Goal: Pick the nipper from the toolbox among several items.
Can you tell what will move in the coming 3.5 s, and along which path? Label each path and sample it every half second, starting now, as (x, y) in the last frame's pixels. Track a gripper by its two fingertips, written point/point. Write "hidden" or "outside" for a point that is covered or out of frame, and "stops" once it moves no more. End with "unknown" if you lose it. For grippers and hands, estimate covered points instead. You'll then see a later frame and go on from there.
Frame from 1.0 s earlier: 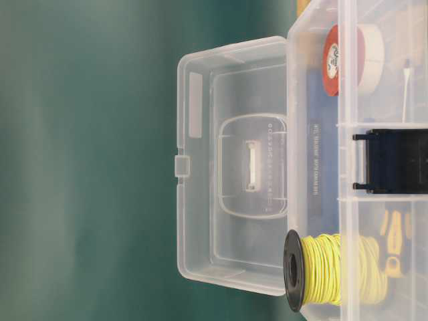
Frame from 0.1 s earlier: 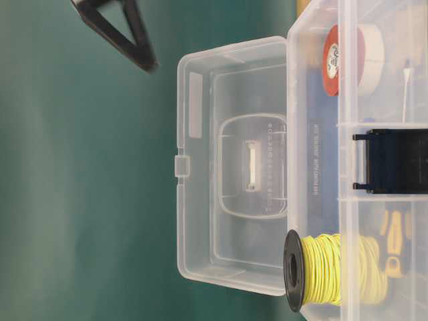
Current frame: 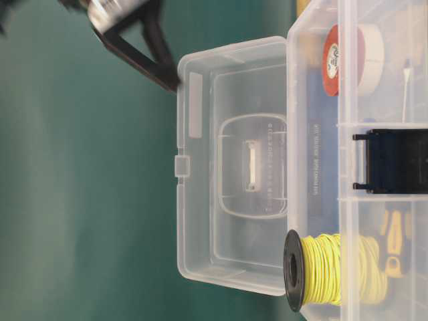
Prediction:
blue-handled nipper: (372, 167) (372, 167) (372, 167) (334, 143) (296, 119) (342, 102) hidden hidden
black robot gripper: (175, 92)/(180, 86) (311, 157)/(311, 152) (372, 158)/(363, 157) (329, 136)/(321, 137) (286, 115)/(280, 116) (324, 99)/(313, 102) (420, 111)/(417, 116) (380, 90)/(345, 114)

